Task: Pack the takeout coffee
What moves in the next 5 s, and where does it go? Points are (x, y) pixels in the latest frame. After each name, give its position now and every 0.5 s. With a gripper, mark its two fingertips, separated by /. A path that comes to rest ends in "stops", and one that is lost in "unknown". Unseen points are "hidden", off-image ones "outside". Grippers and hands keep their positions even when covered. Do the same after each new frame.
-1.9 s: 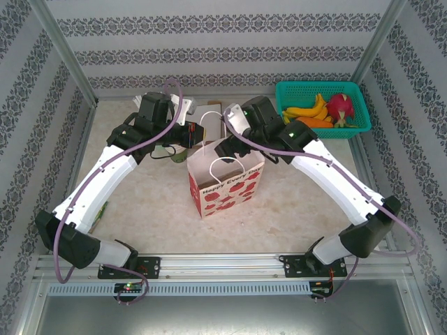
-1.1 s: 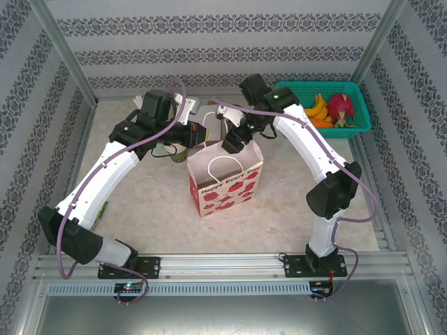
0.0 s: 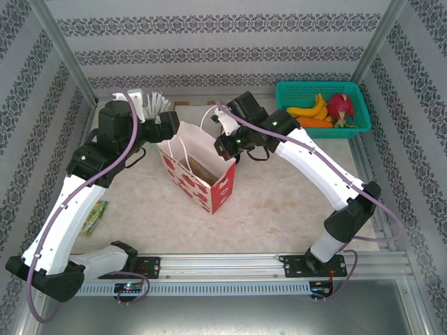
green coffee cup with black lid: hidden hidden (234, 119) (234, 119) (234, 119) (234, 119) (234, 119) (234, 119) (234, 119) (241, 128) (250, 141)
robot's left gripper: (145, 118)/(173, 116) (134, 122)/(163, 116) (146, 125)/(174, 121) (162, 131)/(189, 127) (157, 129)/(184, 124) (150, 130)/(177, 124) (142, 141)/(168, 131) (140, 142)/(166, 132) (139, 142)/(165, 132) (141, 143)/(168, 133) (142, 145)/(168, 135)
robot's right gripper: (218, 150)/(218, 149) (217, 158)/(217, 158) (219, 157)/(220, 157) (219, 159)/(225, 158) (225, 147)/(248, 143) (251, 108)/(276, 111) (236, 119)/(257, 120) (229, 114)/(249, 113) (227, 116)/(247, 114) (228, 115)/(244, 114) (241, 130)/(257, 130)

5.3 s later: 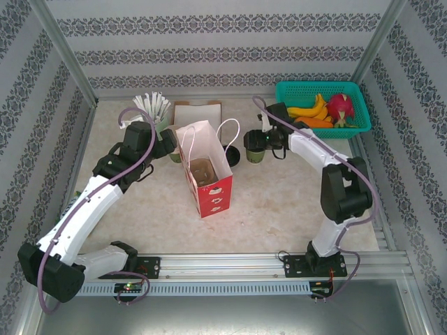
green coffee cup with black lid: (255, 148) (256, 165) (257, 180) (259, 182) (260, 182) (260, 182) (260, 182) (260, 182) (262, 182) (262, 182) (267, 180)
robot's left gripper: (142, 146)/(168, 136) (143, 145)/(169, 135) (146, 142)/(171, 133) (147, 142)/(172, 133) (148, 142)/(173, 134) (150, 143)/(175, 137) (149, 143)/(175, 137) (149, 143)/(175, 138) (149, 143)/(175, 138) (148, 144)/(174, 138) (152, 120)/(180, 121)
robot's right gripper: (248, 143)/(265, 143) (249, 164)/(267, 165) (251, 176)/(270, 176) (252, 178)/(274, 177) (250, 175)/(275, 176) (250, 177)/(275, 177) (248, 178)/(274, 177) (249, 180)/(274, 178) (250, 181)/(275, 178) (252, 179)/(273, 177) (258, 179)/(279, 176)

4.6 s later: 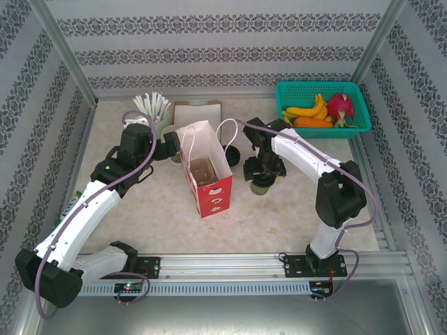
green coffee cup with black lid: (263, 181) (268, 180) (271, 181) (273, 179) (276, 177) (246, 166) (215, 155) (209, 160) (202, 165) (198, 166) (200, 168)
robot's left gripper: (146, 143)/(173, 137) (160, 117)/(187, 120) (179, 117)/(200, 125) (188, 123)/(195, 127) (186, 127)/(192, 128) (176, 126)/(190, 126) (173, 130)/(190, 130) (180, 130)/(199, 130) (177, 130)/(186, 131) (182, 138)/(182, 138) (183, 138)/(183, 138)
robot's right gripper: (253, 180)/(274, 178) (259, 180)/(281, 176) (263, 182)/(285, 178) (269, 186)/(292, 181) (269, 178)/(293, 172) (251, 167)/(274, 157) (216, 161)/(238, 149) (202, 163)/(224, 153) (198, 169)/(220, 159) (192, 169)/(214, 159) (192, 173)/(214, 163)

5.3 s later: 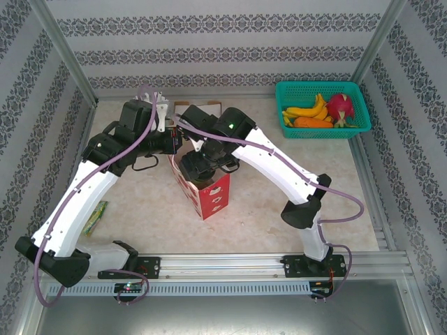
red and white paper bag: (200, 174) (206, 178) (208, 177) (210, 178) (211, 178) (211, 178) (213, 177) (217, 175) stops
green coffee cup with black lid: (201, 169) (216, 168) (222, 171) (227, 175) (227, 177) stops
brown cardboard cup carrier: (202, 181) hidden hidden (211, 187) (211, 187) (211, 186) (213, 184) (216, 182) stops
robot's left gripper: (181, 138)/(181, 138) (184, 149)/(184, 149) (181, 146)/(196, 149) (158, 140)/(180, 141) (173, 148)/(183, 150) (182, 152)/(182, 152) (189, 146)/(189, 146) (193, 145)/(193, 145) (193, 140)/(193, 140) stops
robot's right gripper: (191, 174)/(213, 164) (207, 170)/(229, 160) (214, 174)/(233, 160) (219, 180)/(236, 165) (219, 182)/(236, 166) (219, 183)/(236, 167) (219, 188)/(234, 171) (225, 183)/(241, 167) (224, 188)/(238, 171) stops

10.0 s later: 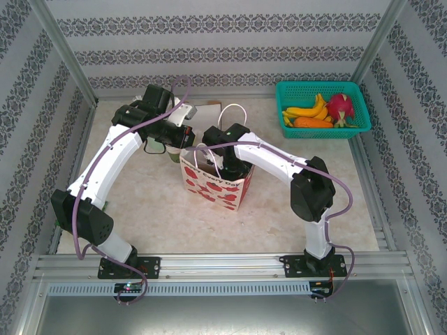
robot's right gripper: (226, 190)/(241, 177) (226, 190)/(240, 177) (225, 191)/(240, 178) (226, 191)/(241, 178) (225, 191)/(241, 178) (224, 188)/(240, 176) (221, 183)/(240, 170) (218, 177)/(238, 163) (216, 170)/(237, 155) (222, 158)/(246, 143) (243, 154)/(272, 145)

